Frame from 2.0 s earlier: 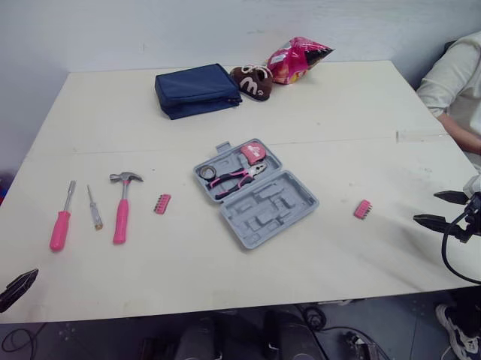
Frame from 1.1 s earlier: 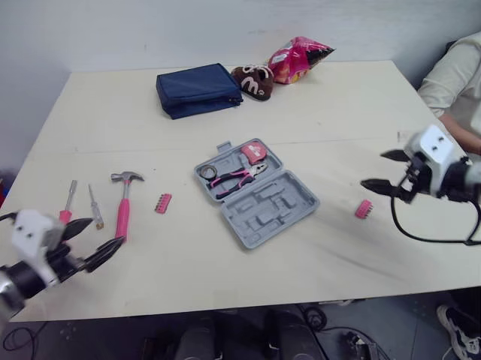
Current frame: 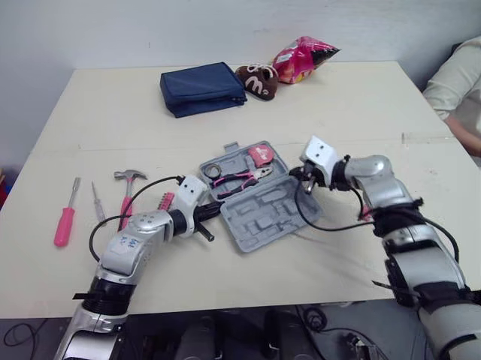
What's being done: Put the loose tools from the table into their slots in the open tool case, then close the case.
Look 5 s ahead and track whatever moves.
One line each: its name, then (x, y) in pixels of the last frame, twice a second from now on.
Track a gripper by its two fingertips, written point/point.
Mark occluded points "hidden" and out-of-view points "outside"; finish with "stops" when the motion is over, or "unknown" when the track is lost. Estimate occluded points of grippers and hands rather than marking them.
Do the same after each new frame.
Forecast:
grey tool case: (260, 196) (256, 224) (258, 227) (260, 230) (262, 232) (262, 232) (262, 232) (262, 232) stops
clear tester screwdriver: (98, 205) (96, 207) (99, 206) (103, 205) (104, 204) (104, 204) (104, 204) (104, 203) (142, 203) (226, 208) (250, 226)
pink bit holder: (367, 211) (365, 209) (366, 211) (368, 213) (369, 215) (369, 216) (369, 216) (370, 217) (371, 218) hidden (377, 216)
left gripper: (223, 202)/(223, 206) (214, 218)/(214, 221) (143, 234)/(156, 238) (72, 251)/(97, 255) (39, 251)/(73, 254) (65, 228)/(99, 225) (84, 212)/(116, 207) (95, 210)/(113, 208) (138, 208)/(144, 211) (219, 206)/(222, 215) (238, 222)/(239, 231)
right gripper: (291, 171)/(289, 173) (293, 211)/(292, 214) (350, 209)/(341, 220) (407, 207)/(390, 226) (408, 198)/(391, 226) (326, 178)/(319, 217) (277, 165)/(276, 211) (276, 165)/(275, 210) (285, 183)/(284, 228) (302, 222)/(302, 265) (311, 234)/(307, 277)

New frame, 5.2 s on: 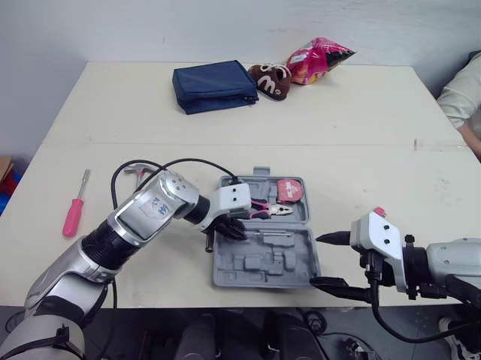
grey tool case: (266, 230) (263, 229) (262, 228) (262, 228) (260, 228) (258, 228) (255, 229) (252, 229) (249, 230) (243, 231) (239, 232)
clear tester screwdriver: (260, 233) (257, 230) (255, 229) (255, 229) (252, 230) (248, 231) (245, 231) (242, 231) (239, 232) (234, 233) (229, 234)
pink-handled hammer: (136, 198) (136, 198) (136, 198) (136, 198) (135, 200) (133, 204) (131, 207) (129, 208) (126, 210) (121, 214) (119, 215)
pink bit holder: (377, 216) hidden hidden hidden hidden hidden hidden hidden (356, 214) (349, 214) (346, 215)
left gripper: (245, 229)/(247, 238) (247, 224)/(248, 239) (254, 206)/(259, 229) (259, 223)/(259, 228) (257, 225)/(258, 229) (254, 227)/(253, 231) (251, 227)/(250, 231) (248, 227)/(248, 232) (245, 229)/(244, 233) (240, 231)/(238, 235) (236, 231)/(234, 236)
right gripper: (315, 239)/(310, 281) (312, 228)/(304, 269) (312, 225)/(302, 265) (315, 219)/(304, 256) (317, 219)/(305, 255) (317, 218)/(305, 253) (314, 212)/(303, 248) (312, 209)/(300, 244) (309, 207)/(298, 241) (307, 208)/(295, 242) (306, 208)/(294, 242)

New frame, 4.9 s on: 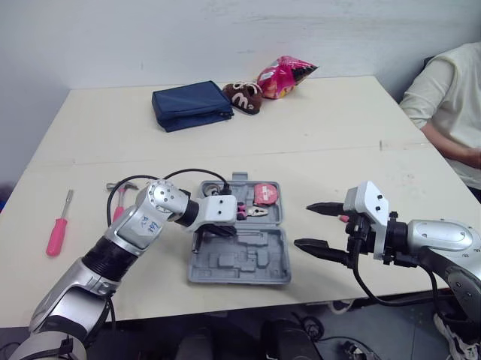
pink-handled hammer: (119, 214) (116, 216) (115, 210) (120, 205) (120, 205) (120, 205) (119, 203) (137, 201) (232, 222) (244, 239) (246, 244)
pink bit holder: (346, 214) (345, 214) (352, 214) (362, 215) (362, 214) (362, 214) hidden hidden (361, 214) stops
left gripper: (237, 230)/(235, 235) (232, 231)/(231, 236) (193, 223)/(201, 234) (103, 224)/(126, 240) (17, 249)/(51, 254) (64, 226)/(100, 224) (101, 216)/(130, 214) (124, 212)/(135, 216) (211, 220)/(212, 237) (228, 231)/(229, 246) (232, 232)/(231, 251)
right gripper: (306, 208)/(294, 242) (306, 207)/(293, 241) (327, 205)/(313, 239) (376, 206)/(360, 236) (424, 205)/(402, 228) (348, 181)/(336, 217) (276, 185)/(275, 231) (284, 187)/(281, 231) (310, 214)/(307, 255) (319, 226)/(312, 266) (318, 222)/(309, 262)

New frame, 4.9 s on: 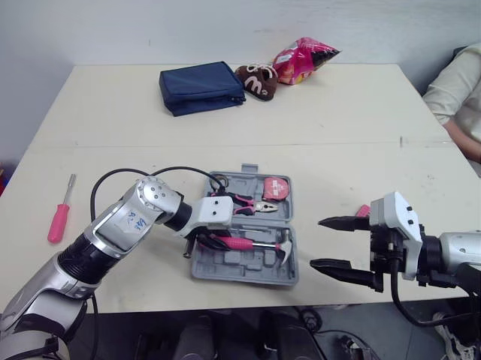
pink bit holder: hidden hidden hidden (165, 199) hidden (156, 206) (159, 205) (156, 205) (156, 205) (159, 204) (161, 202)
pink bit holder: (363, 214) (363, 214) (363, 214) (364, 214) (355, 216) (352, 213) (357, 214) (356, 212) (356, 212) hidden hidden
left gripper: (231, 235)/(230, 250) (238, 220)/(234, 255) (247, 229)/(245, 249) (256, 238)/(255, 244) (250, 242)/(250, 247) (128, 223)/(153, 236) (4, 258)/(43, 256) (38, 238)/(75, 241) (120, 210)/(152, 215) (142, 204)/(169, 212) (151, 203)/(166, 209)
right gripper: (318, 223)/(310, 263) (316, 220)/(307, 260) (315, 221)/(306, 261) (314, 221)/(304, 261) (314, 227)/(304, 265) (377, 205)/(358, 232) (422, 196)/(400, 216) (391, 192)/(373, 218) (308, 183)/(299, 222) (285, 180)/(277, 225) (284, 183)/(276, 226)

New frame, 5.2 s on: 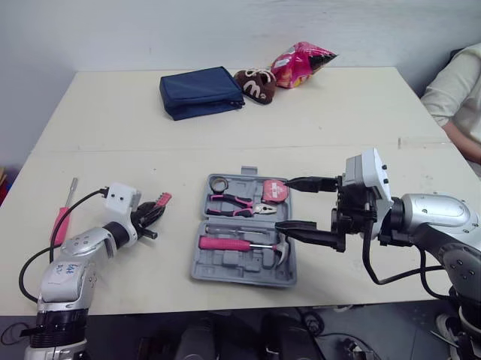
pink bit holder: (162, 202) (192, 211) (204, 263) (207, 257) (212, 254) (210, 255) (210, 255) (210, 255) (209, 255) (208, 255) (204, 256)
left gripper: (154, 202)/(165, 207) (185, 206)/(189, 218) (200, 252)/(198, 267) (202, 248)/(200, 263) (213, 241)/(211, 271) (213, 236)/(210, 265) (211, 253)/(210, 258) (208, 247)/(209, 256) (108, 253)/(129, 258) (41, 249)/(75, 253) (185, 199)/(196, 229)
right gripper: (284, 184)/(275, 226) (286, 206)/(281, 250) (280, 222)/(279, 267) (280, 223)/(279, 267) (280, 220)/(278, 265) (280, 221)/(279, 265) (280, 221)/(279, 265) (301, 214)/(294, 253) (362, 215)/(346, 243) (408, 218)/(384, 235) (369, 216)/(339, 228)

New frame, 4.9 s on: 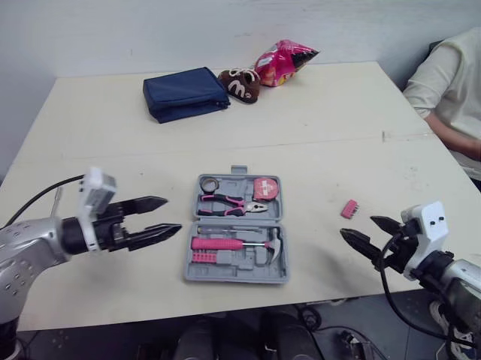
grey tool case: (238, 228) (237, 228) (233, 227) (232, 227) (232, 227) (233, 227) (234, 227) (234, 227) (234, 227) (234, 227) (227, 228)
clear tester screwdriver: (226, 230) (226, 230) (222, 230) (221, 230) (221, 230) (222, 230) (222, 230) (223, 230) (223, 230) (223, 230) (216, 231)
pink-handled hammer: (236, 244) (235, 244) (231, 244) (231, 244) (231, 244) (231, 244) (232, 244) (233, 244) (233, 244) (233, 244) (226, 245)
pink bit holder: (204, 256) (204, 256) (200, 257) (199, 257) (199, 257) (200, 257) (200, 257) (201, 257) (201, 257) (201, 257) (194, 259)
pink bit holder: (349, 209) (349, 209) (344, 207) (346, 206) (350, 204) (323, 220) (295, 236) (268, 251) (253, 253) (243, 258) (234, 258)
left gripper: (168, 200)/(182, 226) (253, 196)/(252, 243) (263, 193)/(261, 238) (267, 192)/(265, 238) (269, 193)/(268, 238) (252, 208)/(249, 254) (235, 224)/(231, 270) (218, 239)/(213, 286) (211, 239)/(206, 283) (208, 234)/(204, 277) (210, 234)/(207, 277)
right gripper: (370, 218)/(340, 231) (365, 211)/(336, 214) (355, 205)/(332, 207) (356, 204)/(336, 207) (360, 205)/(342, 209) (331, 218)/(318, 226) (302, 231)/(294, 243) (273, 245)/(271, 259) (258, 246)/(257, 261) (247, 250)/(248, 265) (239, 248)/(240, 265)

